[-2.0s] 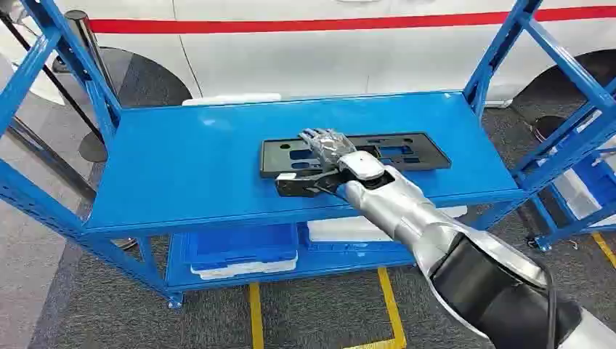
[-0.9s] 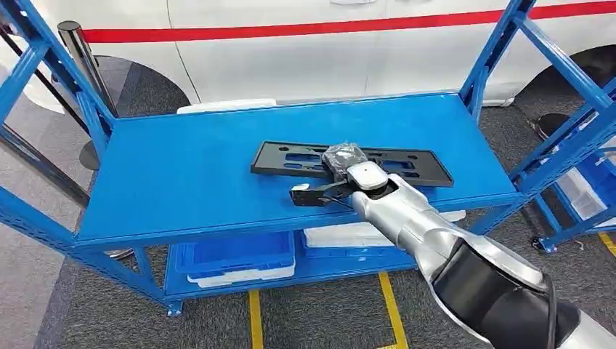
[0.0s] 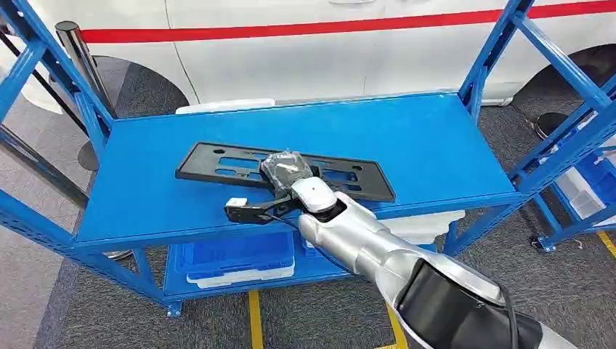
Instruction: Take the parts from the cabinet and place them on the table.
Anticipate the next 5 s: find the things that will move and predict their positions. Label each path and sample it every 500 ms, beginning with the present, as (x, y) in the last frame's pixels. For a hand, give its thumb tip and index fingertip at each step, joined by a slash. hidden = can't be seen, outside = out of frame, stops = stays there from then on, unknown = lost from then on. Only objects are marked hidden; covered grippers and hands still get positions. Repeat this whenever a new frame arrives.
black license plate holder: (286, 173) (348, 133) (350, 117) (296, 129) (326, 128) (349, 126) (331, 130) (310, 135) (311, 138) (358, 127) (349, 136)
right robot hand: (270, 185)/(263, 164) (336, 148)/(329, 122) (342, 138)/(335, 111) (291, 152)/(282, 126) (323, 150)/(313, 125) (346, 148)/(337, 122) (326, 152)/(317, 125) (310, 161)/(300, 135) (308, 162)/(298, 137) (360, 152)/(351, 125) (352, 162)/(342, 136)

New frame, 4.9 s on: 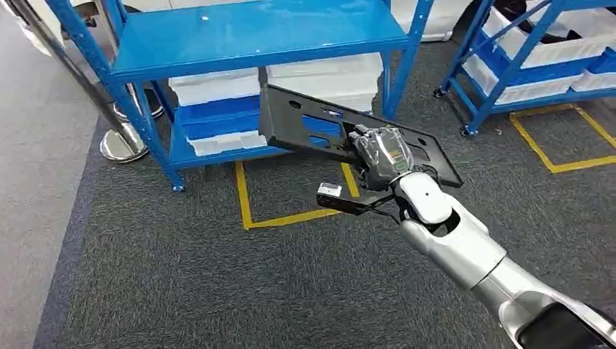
black license plate holder: (358, 135) (314, 138) (315, 138) (322, 136) (352, 127) (383, 118) (379, 127) (354, 134) (356, 136) (397, 134) (402, 127)
right robot hand: (361, 161)/(351, 135) (316, 165)/(305, 139) (317, 164)/(306, 138) (324, 162)/(313, 136) (354, 153)/(344, 127) (385, 144)/(375, 118) (380, 151)/(370, 125) (355, 160)/(344, 134) (355, 163)/(347, 136) (392, 161)/(384, 133) (395, 155)/(387, 127)

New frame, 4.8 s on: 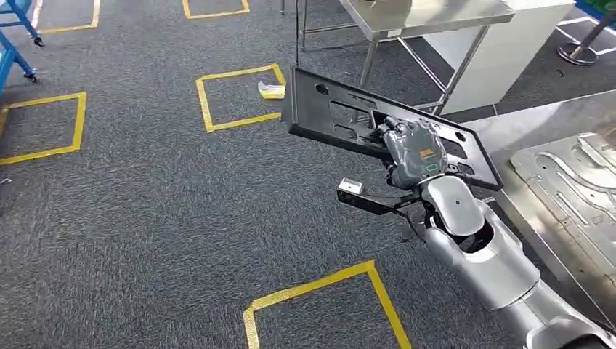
black license plate holder: (394, 129) (415, 124) (436, 119) (445, 129) (453, 139) (458, 142) (453, 130) (435, 121) (413, 127) (398, 134) (399, 133)
right robot hand: (388, 157)/(379, 129) (406, 153)/(399, 124) (424, 148)/(420, 119) (430, 156)/(426, 127) (436, 164)/(432, 135) (439, 166)/(435, 137) (434, 155)/(430, 126) (419, 148)/(413, 119) (398, 153)/(390, 126) (384, 160)/(375, 134) (385, 158)/(375, 132)

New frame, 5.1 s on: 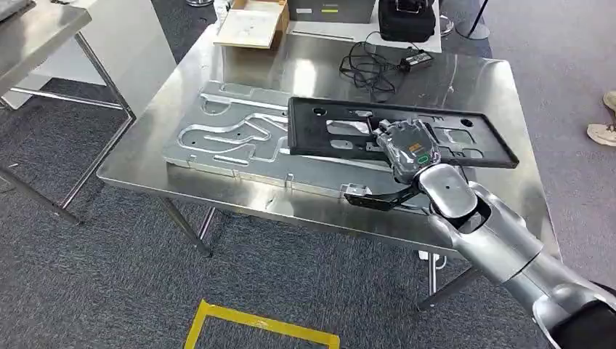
black license plate holder: (400, 132) (389, 137) (398, 155) (407, 173) (411, 181) (410, 176) (408, 173) (412, 177) (433, 187) (467, 205) (514, 239)
right robot hand: (386, 157)/(376, 131) (376, 162)/(367, 137) (379, 175)/(372, 152) (382, 187)/(378, 167) (379, 189)/(381, 161) (366, 174)/(380, 122) (348, 159)/(372, 86) (320, 203)/(327, 111) (304, 244)/(298, 154) (304, 256)/(293, 180) (305, 266)/(287, 200)

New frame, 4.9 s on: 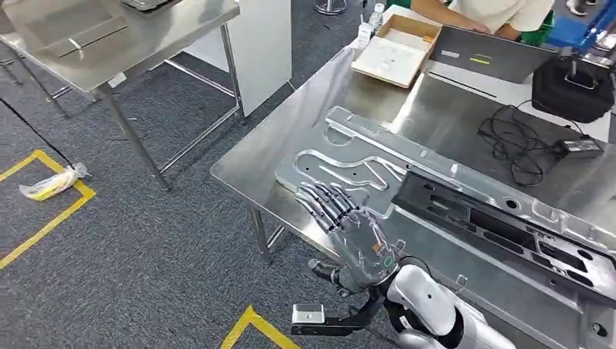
black license plate holder: (510, 234) (531, 259) (551, 284) (573, 309) hidden hidden hidden hidden hidden hidden hidden
right robot hand: (311, 263)/(295, 197) (280, 280)/(254, 211) (249, 296)/(212, 226) (221, 310)/(173, 240) (241, 305)/(196, 239) (255, 301)/(211, 236) (254, 299)/(207, 233) (249, 297)/(199, 229) (252, 293)/(202, 225) (255, 289)/(205, 220) (256, 287)/(209, 215)
left robot hand: outside outside outside outside outside outside outside (256, 339)/(281, 309) (260, 339)/(285, 308) (265, 338)/(288, 307) (269, 338)/(291, 308)

